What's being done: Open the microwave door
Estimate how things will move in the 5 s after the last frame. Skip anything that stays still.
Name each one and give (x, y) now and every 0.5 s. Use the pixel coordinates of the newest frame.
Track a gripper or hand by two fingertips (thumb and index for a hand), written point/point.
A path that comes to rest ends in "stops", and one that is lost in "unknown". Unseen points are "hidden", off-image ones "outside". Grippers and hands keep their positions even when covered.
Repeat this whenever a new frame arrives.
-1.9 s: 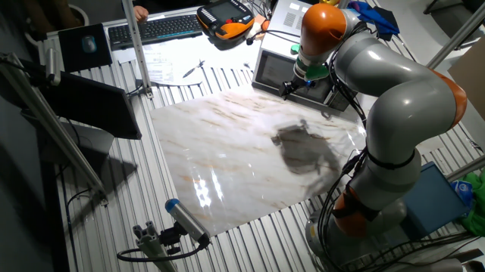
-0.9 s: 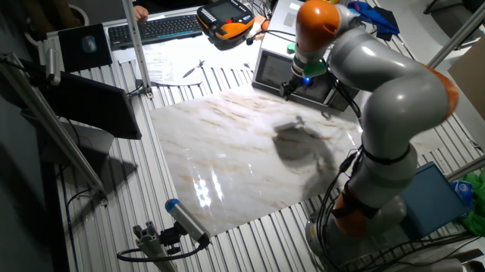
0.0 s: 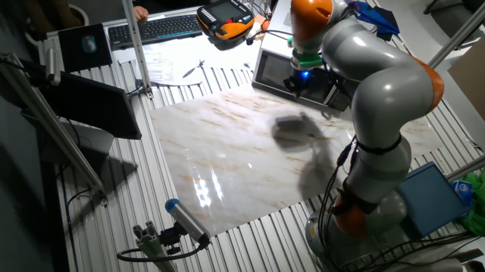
gripper: (295, 97)/(297, 96) (308, 87)/(308, 87) (310, 86)/(310, 86) (310, 86)/(310, 86) (313, 86)/(315, 86) (322, 85)/(331, 85) (327, 82)/(339, 83) (331, 80)/(343, 81) (330, 79)/(342, 81) stops

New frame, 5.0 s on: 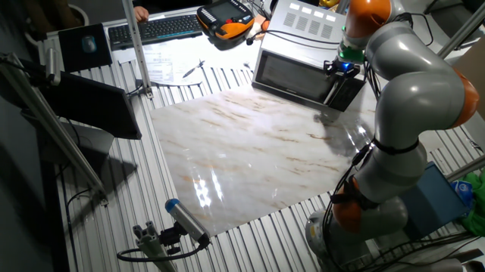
gripper: (327, 80)/(339, 82) (327, 80)/(338, 82) (327, 81)/(339, 83) (328, 81)/(339, 83) (330, 82)/(337, 84) (329, 83)/(336, 84) (330, 84)/(334, 84) (328, 87)/(332, 88) (326, 91)/(330, 92) (322, 93)/(329, 95) (323, 94)/(330, 96)

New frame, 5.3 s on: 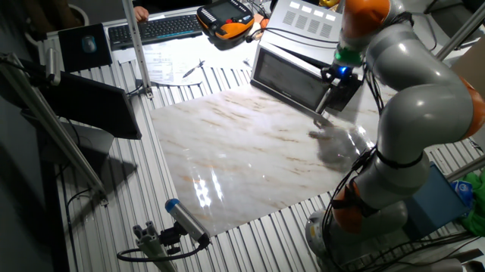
microwave door: (292, 79) (292, 79) (292, 79) (292, 79) (292, 79) (291, 80) (289, 82) (288, 85) (284, 88) (280, 91) (280, 91)
gripper: (327, 88)/(334, 90) (334, 78)/(341, 80) (334, 73)/(341, 74) (334, 70)/(341, 71) (331, 70)/(338, 72) (329, 72)/(336, 73) (323, 80)/(330, 81) (321, 81)/(328, 83) (314, 87)/(321, 90) (309, 91)/(315, 93) (315, 86)/(322, 88)

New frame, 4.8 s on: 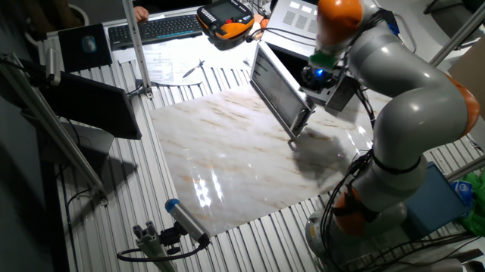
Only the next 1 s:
human hand: (147, 14)/(145, 20) (147, 14)/(145, 20) (177, 8)/(169, 16)
gripper: (309, 89)/(316, 92) (319, 86)/(323, 87) (323, 89)/(323, 89)

